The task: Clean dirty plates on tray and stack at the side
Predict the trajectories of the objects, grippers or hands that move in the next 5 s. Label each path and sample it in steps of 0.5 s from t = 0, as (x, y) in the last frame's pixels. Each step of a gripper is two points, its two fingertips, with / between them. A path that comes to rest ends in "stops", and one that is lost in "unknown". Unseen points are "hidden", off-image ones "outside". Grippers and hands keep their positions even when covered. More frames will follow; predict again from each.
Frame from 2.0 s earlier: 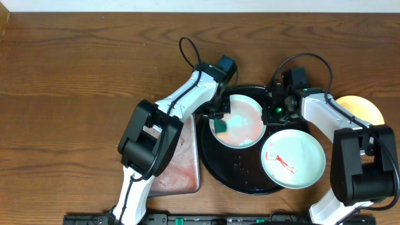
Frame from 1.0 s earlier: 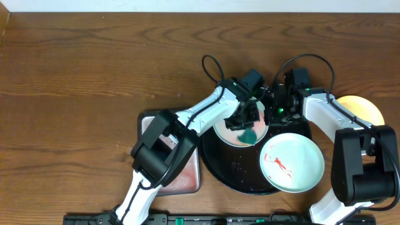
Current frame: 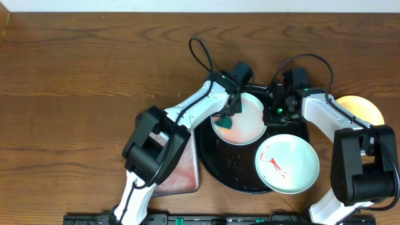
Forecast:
green and yellow sponge: (224, 121) (240, 118) (232, 120) (209, 124) (188, 130) (170, 138) (163, 140) stops
pale green plate: (239, 119) (239, 119) (239, 120) (244, 119) (251, 115) (257, 111) (264, 105) (264, 102) stops
robot's left gripper: (225, 109)/(226, 109) (245, 102)/(247, 102) (232, 110)/(234, 109) (215, 106)/(217, 106) (173, 122)/(175, 122) (152, 132)/(173, 130) (141, 125)/(168, 122) (138, 127)/(166, 123) stops
robot's right gripper: (266, 120)/(266, 120) (266, 120)/(266, 120) (265, 119)/(265, 119) (268, 119)/(268, 119) (282, 110)/(282, 110) (287, 104)/(287, 104) (289, 101)/(289, 101) (286, 101)/(286, 101) (285, 99)/(285, 99) (281, 99)/(281, 99) (281, 95)/(281, 95)

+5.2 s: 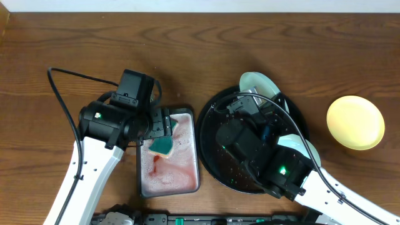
pale green plate: (264, 100) (264, 100) (264, 99) (294, 107) (325, 114) (356, 122) stops
pale green plate: (288, 162) (288, 162) (288, 162) (288, 162) (288, 162) (288, 162) (287, 157) (281, 148) (261, 133) (252, 136) (252, 136)
robot's right gripper: (281, 95)/(281, 95) (280, 95)/(280, 95) (281, 95)/(281, 95) (318, 101)/(318, 101) (387, 127)/(387, 127) (371, 124)/(378, 138) (315, 144)/(330, 152) (314, 158)/(314, 158) (287, 140)/(287, 140) (285, 133)/(293, 134) (284, 124)/(293, 124)

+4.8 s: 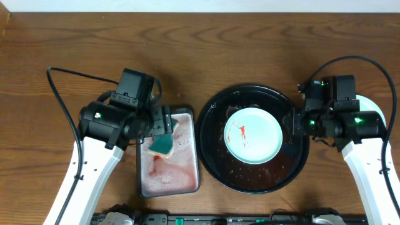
green and yellow sponge: (164, 140) (164, 140) (164, 139) (163, 142) (163, 147) (164, 147) (165, 149) (166, 151) (168, 150) (176, 136) (219, 130)
robot's left gripper: (139, 124)/(167, 121) (144, 138)/(165, 136) (160, 152)/(162, 152) (156, 145)/(172, 144) (162, 143)/(164, 143) (157, 146)/(172, 145) (165, 140)/(166, 140) (157, 139)/(172, 139) (167, 144)/(168, 144) (177, 123)/(179, 123) (221, 119)/(222, 119)
robot's right gripper: (285, 119)/(294, 120) (283, 124)/(292, 124) (284, 124)/(292, 124) (284, 124)/(292, 124) (284, 124)/(291, 124) (284, 124)/(291, 124) (286, 124)/(293, 124) (279, 133)/(290, 133) (276, 130)/(292, 131) (275, 133)/(282, 134) (279, 129)/(279, 129)

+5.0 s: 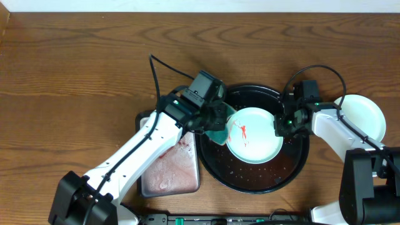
green and yellow sponge: (219, 130) (238, 134) (239, 134) (241, 134) (241, 135) (237, 137) (234, 139) (240, 135) (236, 136) (231, 139) (242, 136)
robot's left gripper: (221, 119)/(222, 119) (239, 124)/(240, 124) (249, 133)/(250, 132) (227, 126)/(228, 126) (256, 125)/(257, 125) (258, 138)/(260, 138) (227, 130)/(228, 130) (236, 122)/(237, 122) (260, 131)/(261, 131) (221, 129)/(222, 129) (241, 121)/(243, 121)

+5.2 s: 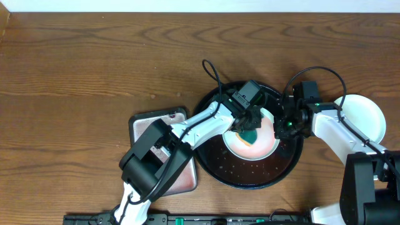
green and yellow sponge: (247, 135) (246, 145) (221, 137) (190, 143) (163, 154) stops
pale green plate: (251, 133) (250, 136) (249, 135) (249, 135) (249, 135) (249, 136) (250, 134) (252, 128) (257, 119) stops
robot's left gripper: (252, 124)/(254, 124) (243, 135)/(244, 135) (222, 123)/(224, 123) (176, 120)/(177, 119) (154, 141)/(162, 138) (138, 138)/(163, 130) stops
robot's right gripper: (278, 132)/(278, 132) (277, 132)/(277, 132) (277, 133)/(277, 133) (277, 132)/(277, 132) (280, 133)/(280, 133) (277, 123)/(286, 123) (274, 131)/(274, 131) (280, 120)/(280, 120) (285, 111)/(285, 111) (278, 112)/(278, 112) (274, 113)/(274, 113)

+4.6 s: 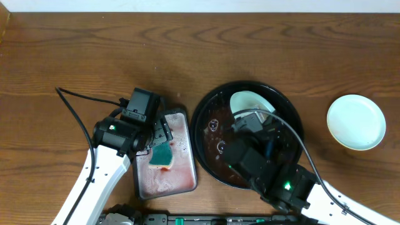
pale green plate: (256, 117) (259, 117) (257, 115) (257, 113) (258, 111) (261, 109) (262, 109) (262, 109) (262, 109) (262, 109) (279, 106)
robot's right gripper: (275, 113)/(275, 113) (275, 113)/(275, 113) (273, 111)/(273, 111) (276, 109)/(276, 109) (275, 108)/(275, 108) (279, 105)/(279, 105) (280, 105)/(280, 105) (280, 105)/(280, 105) (280, 105)/(280, 105) (280, 105)/(280, 105) (298, 100)/(298, 100)

